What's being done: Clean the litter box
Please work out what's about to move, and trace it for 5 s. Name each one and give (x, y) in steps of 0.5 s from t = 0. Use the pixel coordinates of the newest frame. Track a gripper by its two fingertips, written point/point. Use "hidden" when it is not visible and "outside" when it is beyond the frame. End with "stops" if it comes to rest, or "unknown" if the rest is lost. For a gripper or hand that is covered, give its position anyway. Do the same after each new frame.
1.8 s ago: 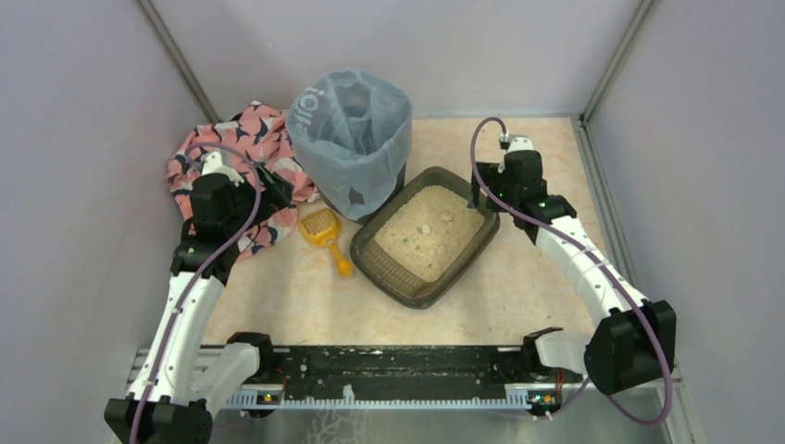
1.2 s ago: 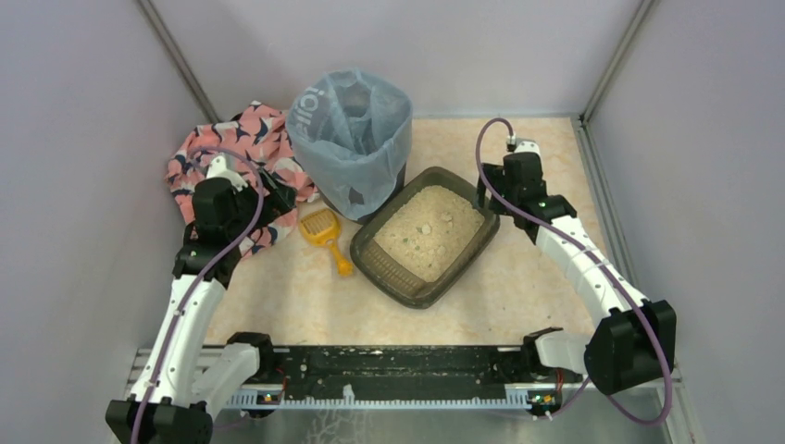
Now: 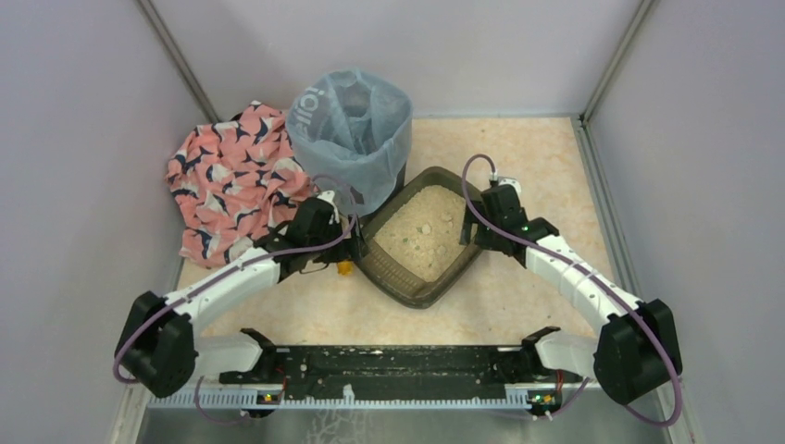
dark litter box with litter: (424, 237) (426, 235) (435, 233) (451, 215) (459, 209) stops
pale litter clump: (426, 229) (425, 228) (431, 227) (443, 212) (450, 205) stops
robot's left gripper: (339, 253)/(369, 251) (351, 255)/(380, 254) (383, 258)/(412, 259) (406, 240)/(435, 242) (403, 233)/(434, 238) (385, 266)/(414, 278) (410, 240)/(438, 259) (376, 165)/(412, 181) (355, 144)/(392, 161) (353, 149)/(387, 169) (359, 151)/(379, 162)
robot's right gripper: (464, 237)/(495, 241) (477, 232)/(479, 232) (487, 215)/(490, 216) (499, 192)/(501, 193) (497, 180)/(518, 188) (505, 162)/(528, 170) (504, 166)/(527, 174) (503, 173)/(526, 180) (499, 179)/(522, 186) (498, 182)/(521, 189) (499, 187)/(521, 194)

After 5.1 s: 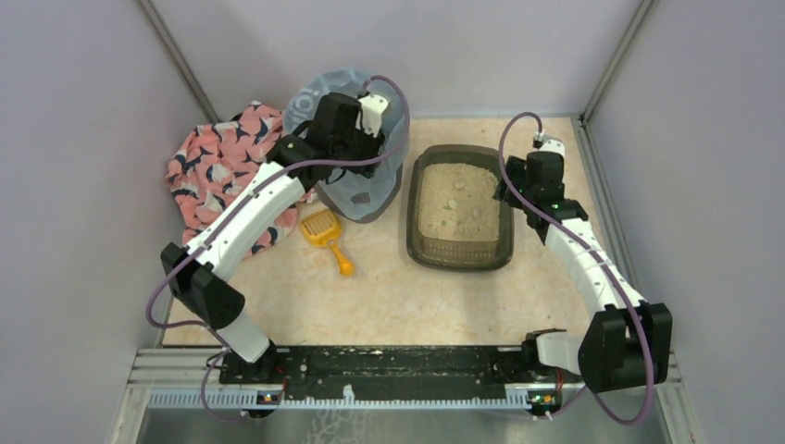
bin with blue bag: (348, 142) (326, 147) (321, 158) (318, 171) stops
yellow litter scoop: (325, 235) (321, 240) (319, 246) (318, 262) stops
robot's left gripper: (361, 152)/(378, 162) (366, 157)/(366, 157) (360, 173)/(360, 173) (350, 185)/(355, 188) (348, 167)/(380, 182) (289, 174)/(326, 183) (266, 210)/(300, 206) (261, 217)/(295, 212) stops
robot's right gripper: (499, 187)/(521, 194) (497, 189)/(520, 196) (496, 190)/(518, 197) (493, 194)/(515, 201) (489, 192)/(522, 201) (466, 196)/(502, 197) (403, 247)/(430, 230) (374, 262)/(397, 238) (357, 267)/(378, 241) (357, 254)/(376, 233) (349, 250)/(366, 229)

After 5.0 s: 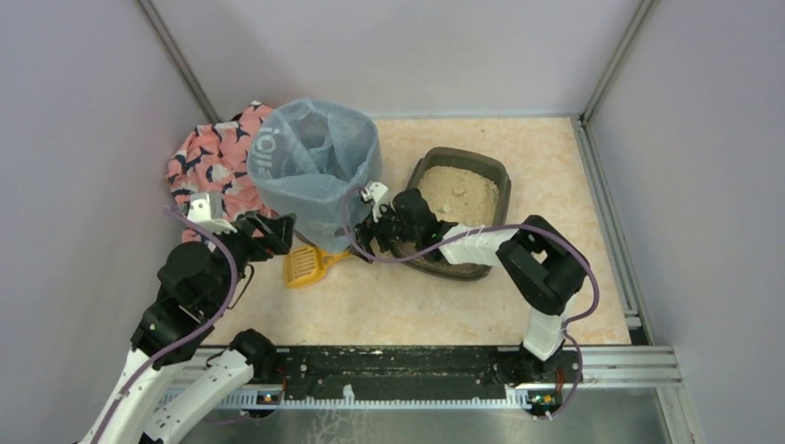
bin with blue bag: (316, 173) (303, 172) (304, 171) (313, 158) stops
yellow litter scoop: (318, 262) (315, 267) (315, 265) (322, 249) (341, 246) (383, 225) (426, 193) (441, 183) (406, 210) stops
robot's left gripper: (260, 218)/(294, 213) (262, 221)/(296, 217) (261, 221)/(296, 217) (268, 221)/(302, 218) (277, 216)/(311, 214) (284, 207)/(318, 208) (327, 205)/(355, 212) (392, 219)/(412, 218) (378, 171)/(402, 162) (370, 176)/(393, 167) (383, 184)/(393, 179)
robot's right gripper: (349, 251)/(366, 229) (342, 267)/(358, 245) (349, 267)/(359, 255) (357, 267)/(359, 264) (381, 273)/(383, 270) (422, 269)/(425, 266) (466, 240)/(470, 237) (474, 234)/(478, 232) (450, 253)/(454, 250) (449, 254)/(453, 251) (444, 258)/(448, 255)

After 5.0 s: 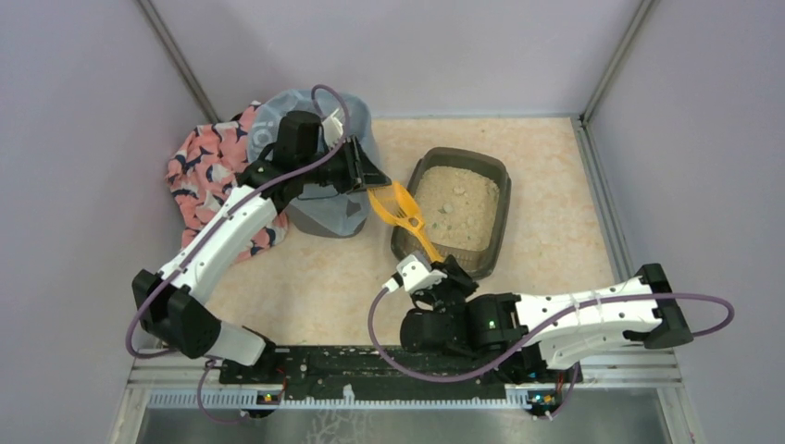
yellow litter scoop: (404, 213) (407, 209) (414, 198) (418, 173) (406, 155) (376, 140) (372, 144) (368, 147) (371, 144) (372, 143) (369, 151)
robot's left gripper: (385, 185)/(391, 182) (390, 185)/(390, 185) (396, 176)/(396, 176) (386, 154)/(386, 154) (364, 146)/(364, 146) (332, 133)/(332, 133) (322, 133)/(322, 133) (323, 140)/(323, 140) (328, 132)/(328, 132) (324, 138)/(324, 138) (330, 143)/(330, 143)
robot's right gripper: (444, 258)/(448, 255) (445, 254)/(452, 249) (457, 239)/(500, 227) (507, 220)/(543, 222) (479, 211)/(520, 205) (472, 164)/(524, 148) (412, 101)/(471, 75) (435, 101)/(456, 95) (461, 151)/(453, 130) (467, 141)/(462, 121) (464, 138)/(459, 124)

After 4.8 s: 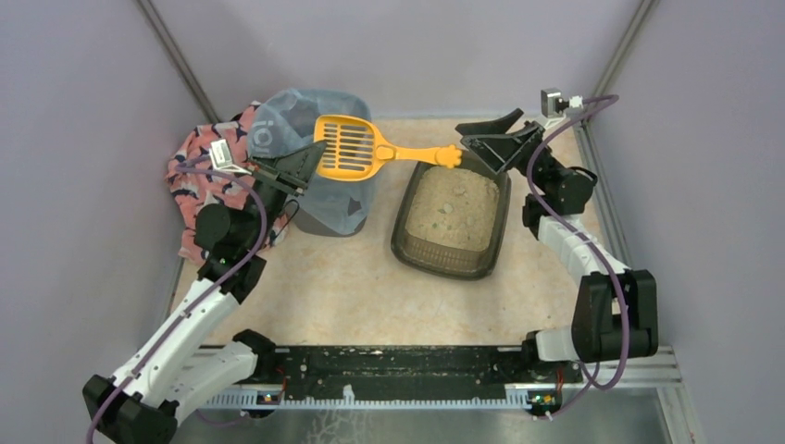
yellow litter scoop: (368, 150) (370, 153) (372, 155) (374, 157) (374, 156) (374, 155) (377, 151) (425, 122) (478, 147) (488, 192) (486, 201)
robot's left gripper: (323, 141)/(323, 141) (331, 146)/(331, 146) (328, 145)/(328, 145) (332, 149)/(332, 149) (332, 148)/(332, 148) (332, 145)/(332, 145) (331, 147)/(331, 146) (306, 168)/(315, 165) (311, 181)/(321, 179) (328, 193)/(342, 192) (326, 195)/(347, 194)
robot's right gripper: (464, 135)/(459, 124) (449, 145)/(447, 131) (432, 153)/(431, 140) (427, 153)/(426, 147) (423, 156)/(422, 151) (422, 155)/(422, 152) (421, 155)/(421, 153) (471, 120)/(472, 120) (509, 145)/(512, 147) (506, 187)/(511, 189) (498, 182)/(502, 184)

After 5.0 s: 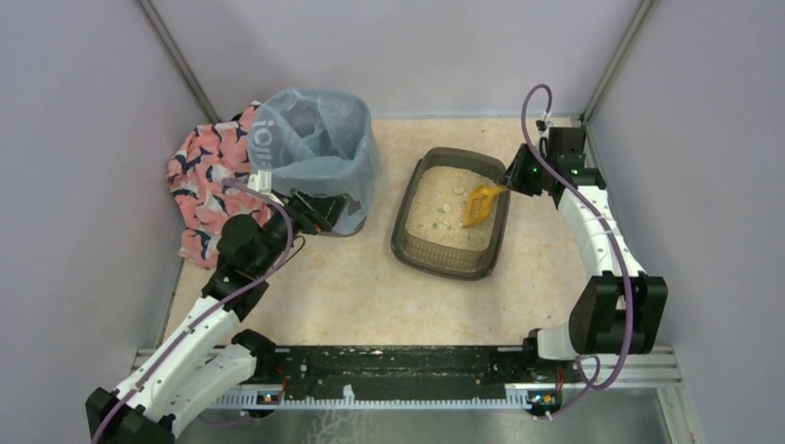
yellow litter scoop: (486, 201) (475, 201) (480, 196) (471, 197) (459, 199) (454, 201) (456, 202) (461, 201) (465, 198) (467, 192) (473, 189)
pale litter clump: (446, 209) (442, 205) (442, 205) (442, 205) (440, 204) (438, 204) (439, 204) (445, 201) (451, 197) (455, 191) (461, 187)
robot's left gripper: (326, 195)/(347, 194) (328, 198)/(349, 198) (331, 200)/(351, 199) (330, 201)/(351, 200) (330, 202)/(351, 201) (330, 203)/(351, 202) (334, 205)/(354, 205) (336, 208)/(356, 207) (343, 210)/(361, 209) stops
robot's right gripper: (498, 183)/(502, 184) (488, 183)/(492, 184) (498, 176)/(502, 178) (486, 179)/(490, 180) (475, 181)/(478, 183) (470, 183)/(472, 185) (484, 187)/(486, 190) (503, 190)/(504, 193) (503, 194)/(504, 196) (506, 191)/(506, 193) (511, 193)/(511, 196)

